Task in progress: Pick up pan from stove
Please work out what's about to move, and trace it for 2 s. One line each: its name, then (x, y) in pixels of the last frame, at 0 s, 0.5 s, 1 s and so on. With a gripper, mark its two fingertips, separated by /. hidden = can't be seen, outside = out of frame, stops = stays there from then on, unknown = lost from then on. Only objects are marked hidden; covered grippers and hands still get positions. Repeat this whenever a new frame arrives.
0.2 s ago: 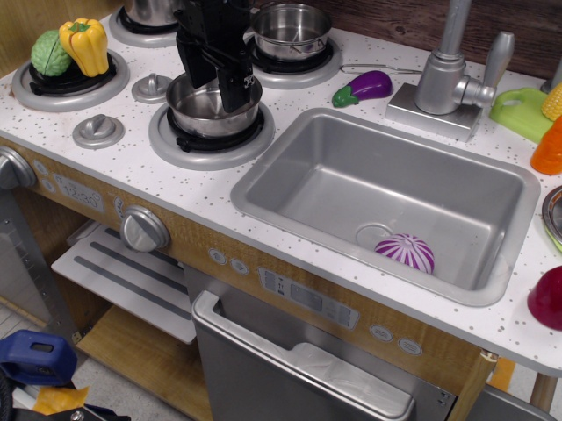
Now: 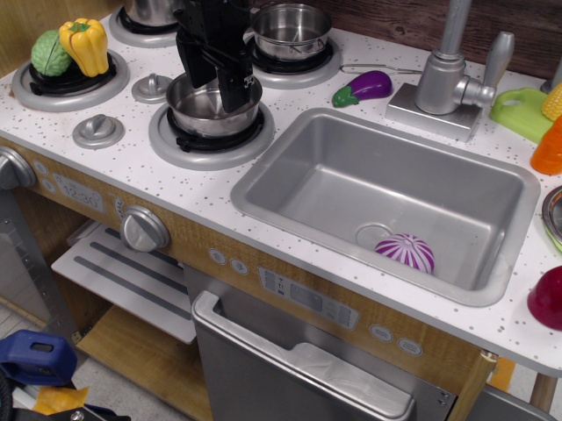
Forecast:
small steel pan: (213, 103) (213, 103) (213, 103) (197, 100) (188, 99)
black gripper: (201, 86)/(234, 111) (205, 101)/(238, 124) (207, 118)/(237, 144) (207, 120)/(226, 135) (207, 121)/(219, 130)

